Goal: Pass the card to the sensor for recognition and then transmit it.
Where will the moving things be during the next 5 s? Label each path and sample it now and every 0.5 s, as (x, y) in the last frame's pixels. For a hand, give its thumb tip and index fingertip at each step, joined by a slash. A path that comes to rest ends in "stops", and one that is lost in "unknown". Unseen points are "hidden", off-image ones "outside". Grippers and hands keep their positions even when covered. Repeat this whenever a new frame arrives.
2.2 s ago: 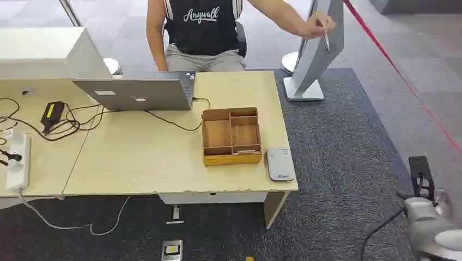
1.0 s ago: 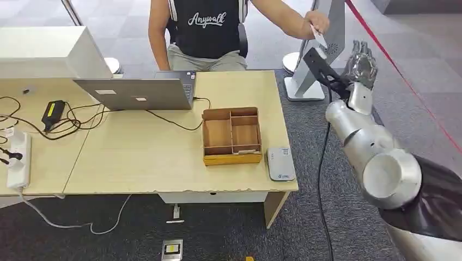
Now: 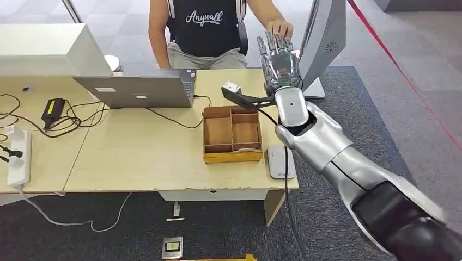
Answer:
white ID card: hidden (262, 73) (276, 79) hidden hidden hidden hidden hidden hidden (285, 151) (282, 152)
robot hand: (268, 76)/(259, 37) (266, 76)/(258, 41) (279, 78)/(274, 42) (283, 75)/(280, 56) (283, 75)/(279, 57) (290, 96)/(287, 80) (297, 118)/(295, 104) (296, 131)/(296, 119) (291, 140)/(292, 127) (286, 145)/(289, 134) (284, 147)/(287, 136)
human hand: (270, 37)/(276, 38) (260, 65)/(266, 66) (271, 72)/(278, 73) (271, 67)/(278, 66) (258, 85)/(269, 89) (261, 85)/(272, 89) (263, 85)/(275, 88) stops

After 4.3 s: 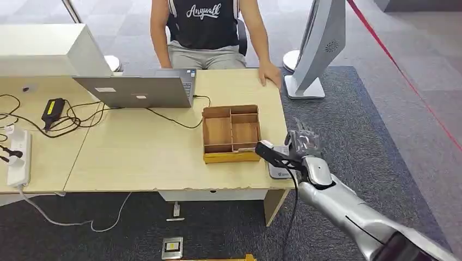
robot hand: (287, 145)/(290, 133) (285, 146)/(288, 135) (282, 148)/(286, 137) (282, 148)/(286, 136) (289, 140)/(293, 127) (298, 125)/(302, 110) (293, 102)/(297, 85) (256, 84)/(253, 73) (231, 86)/(227, 74) (234, 85)/(230, 71) (236, 84)/(233, 69)
human hand: (263, 85)/(276, 88) (263, 85)/(276, 88) (263, 86)/(276, 89) (263, 86)/(276, 89) (263, 86)/(276, 88) (263, 85)/(276, 88) (260, 76)/(274, 81) (247, 46)/(259, 59) (242, 65)/(252, 70) (238, 70)/(248, 74) (234, 75)/(244, 78)

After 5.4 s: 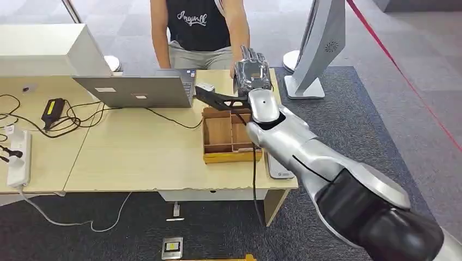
robot hand: (239, 84)/(237, 67) (248, 81)/(245, 50) (252, 78)/(245, 50) (260, 101)/(249, 71) (255, 128)/(240, 100) (243, 150)/(228, 126) (242, 153)/(228, 130) (247, 149)/(234, 124) (251, 146)/(240, 119) (252, 148)/(243, 120) (251, 150)/(242, 122)
human hand: (232, 77)/(242, 79) (250, 67)/(258, 71) (262, 70)/(274, 72) (260, 80)/(273, 83) (260, 84)/(274, 88) stops

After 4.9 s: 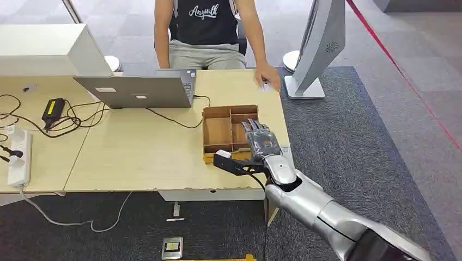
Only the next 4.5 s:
thin key card: (246, 150) (246, 150) (246, 148) (246, 147) (246, 144) (245, 137) (243, 113) (237, 95) (231, 90) hidden
robot hand: (251, 150)/(242, 122) (250, 151)/(242, 124) (249, 152)/(244, 136) (249, 151)/(245, 140) (249, 150)/(246, 139) (247, 143)/(245, 132) (245, 117)/(241, 106) (239, 98)/(235, 86) (234, 89)/(231, 76) (240, 85)/(238, 68)
human hand: (261, 85)/(274, 89) (261, 85)/(274, 89) (261, 86)/(274, 89) (261, 86)/(274, 89) (261, 86)/(274, 89) (261, 86)/(274, 89) (256, 71)/(272, 75) (242, 64)/(256, 70) (228, 70)/(238, 76) (232, 75)/(242, 78)

